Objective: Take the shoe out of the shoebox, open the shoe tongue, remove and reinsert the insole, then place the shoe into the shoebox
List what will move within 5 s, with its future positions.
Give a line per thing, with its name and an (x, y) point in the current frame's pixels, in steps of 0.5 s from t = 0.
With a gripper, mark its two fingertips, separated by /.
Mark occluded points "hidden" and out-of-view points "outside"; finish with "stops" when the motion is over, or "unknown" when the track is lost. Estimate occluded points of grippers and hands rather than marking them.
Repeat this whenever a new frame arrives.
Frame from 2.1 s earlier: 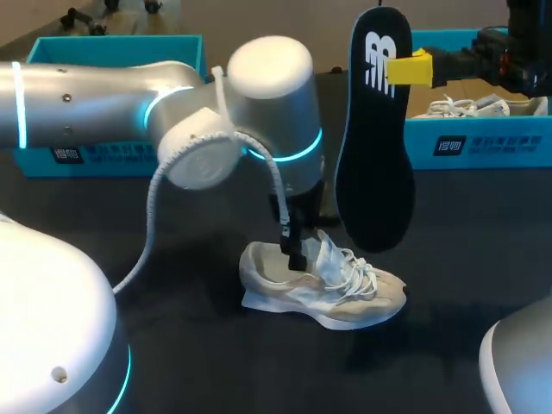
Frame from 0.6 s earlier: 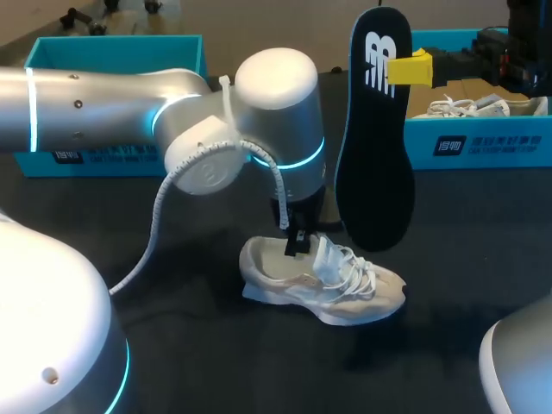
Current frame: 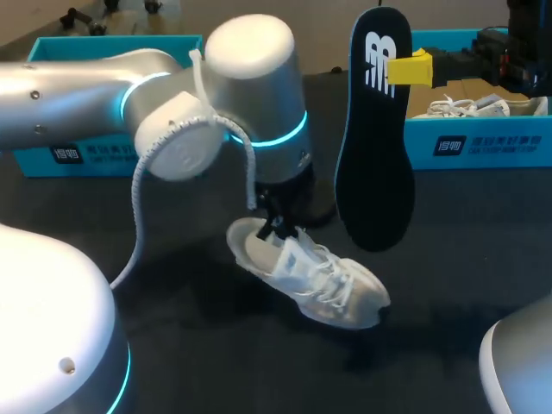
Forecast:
white and beige sneaker: (309, 276) (282, 274) (265, 281) (259, 293) (268, 309) (275, 314) (283, 315) (289, 316) stops
robot's left gripper: (298, 241)/(296, 243) (283, 236)/(280, 238) (277, 242)/(274, 243) (272, 252)/(269, 253) (281, 274)/(277, 274) (290, 281)/(287, 281) (299, 286)/(296, 286) (314, 284)/(305, 285) (343, 274)/(311, 278) (351, 228)/(303, 244) (320, 183)/(279, 213)

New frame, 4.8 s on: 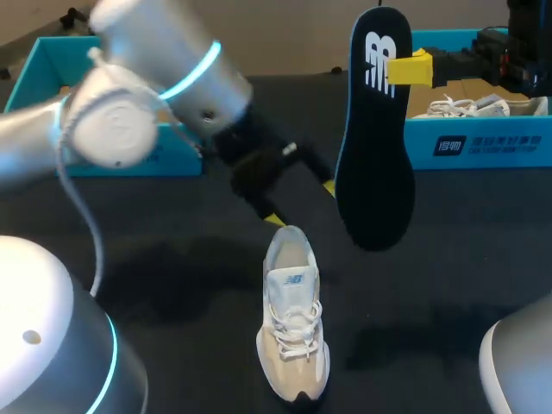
black and blue insole: (376, 134) (376, 134) (376, 134) (376, 134) (377, 132) (381, 122) (384, 112) (383, 106) (360, 121) (347, 130) (343, 133)
robot's left gripper: (334, 198)/(289, 223) (300, 169)/(267, 206) (298, 161)/(272, 200) (296, 149)/(281, 188) (281, 132)/(278, 174) (275, 123)/(275, 166) stops
robot's right gripper: (388, 74)/(388, 73) (388, 74)/(388, 73) (388, 74)/(388, 73) (388, 74)/(388, 73) (388, 74)/(388, 73) (390, 73)/(389, 73) (403, 47)/(402, 47) (386, 33)/(386, 33) (367, 48)/(367, 49) (352, 66)/(352, 67) (351, 68)/(351, 69)

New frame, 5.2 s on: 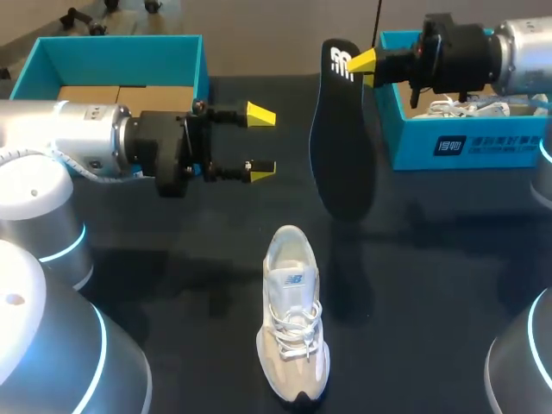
black and blue insole: (342, 134) (336, 125) (336, 125) (336, 124) (336, 124) (336, 124) (336, 124) (336, 124) stops
robot's left gripper: (274, 122)/(275, 166) (274, 122)/(275, 166) (278, 120)/(278, 163) (287, 106)/(287, 149) (304, 101)/(303, 140) (322, 99)/(319, 141) (313, 95)/(311, 135) (326, 99)/(324, 134) (332, 96)/(331, 117) (331, 99)/(330, 114) (334, 97)/(332, 110)
robot's right gripper: (348, 69)/(348, 70) (336, 64)/(336, 65) stops

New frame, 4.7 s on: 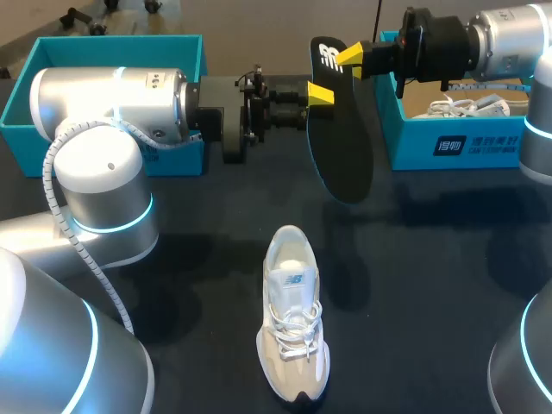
black and blue insole: (338, 122) (339, 119) (342, 114) (332, 122) (288, 138) (265, 152) (258, 134) (252, 116) (247, 102) (251, 108) (256, 127)
robot's left gripper: (333, 100)/(331, 113) (334, 98)/(333, 109) (335, 104)/(335, 107) (324, 107)/(324, 110) (283, 121)/(283, 124) (258, 137)/(258, 141) (256, 130)/(256, 134) (243, 110)/(243, 114) (242, 110)/(241, 113) (244, 109)/(243, 110) (249, 122)/(249, 121)
robot's right gripper: (336, 63)/(336, 64) (336, 63)/(336, 64) (337, 63)/(336, 64) (338, 52)/(336, 81) (343, 68)/(336, 113) stops

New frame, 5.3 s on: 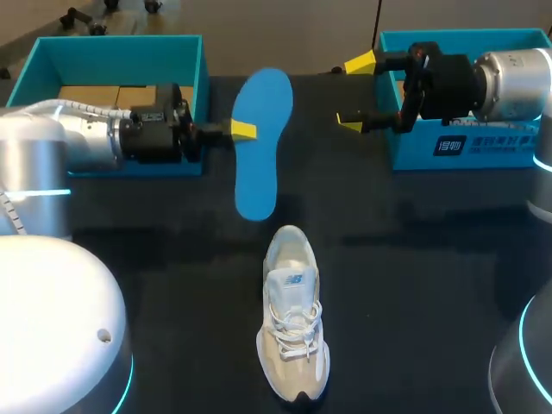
black and blue insole: (260, 141) (269, 152) (278, 163) (280, 164) stops
robot's left gripper: (255, 133)/(255, 131) (260, 144)/(260, 142) (272, 152)/(272, 149) (278, 153)/(278, 150) stops
robot's right gripper: (345, 72)/(338, 116) (345, 72)/(338, 116) (345, 72)/(338, 116) (342, 72)/(342, 117) (320, 43)/(343, 93) (277, 29)/(323, 75) (237, 53)/(297, 80) (230, 65)/(294, 79) (228, 74)/(293, 84) (246, 53)/(305, 75) (272, 60)/(319, 94)

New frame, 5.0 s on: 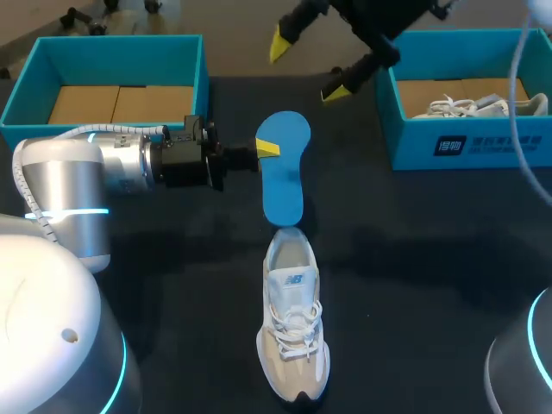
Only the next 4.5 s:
black and blue insole: (283, 166) (283, 166) (283, 166) (283, 166) (283, 166) (267, 141) (252, 116) (244, 100) (235, 96) (240, 112)
robot's left gripper: (279, 153)/(279, 150) (279, 153)/(279, 150) (279, 153)/(279, 150) (279, 153)/(279, 150) (279, 153)/(279, 150) (272, 137)/(272, 135) (247, 117)/(247, 116) (241, 113)/(240, 114) (232, 112)/(232, 115) (239, 118)/(239, 121)
robot's right gripper: (272, 60)/(319, 94) (286, 76)/(318, 116) (297, 90)/(313, 135) (313, 95)/(312, 142) stops

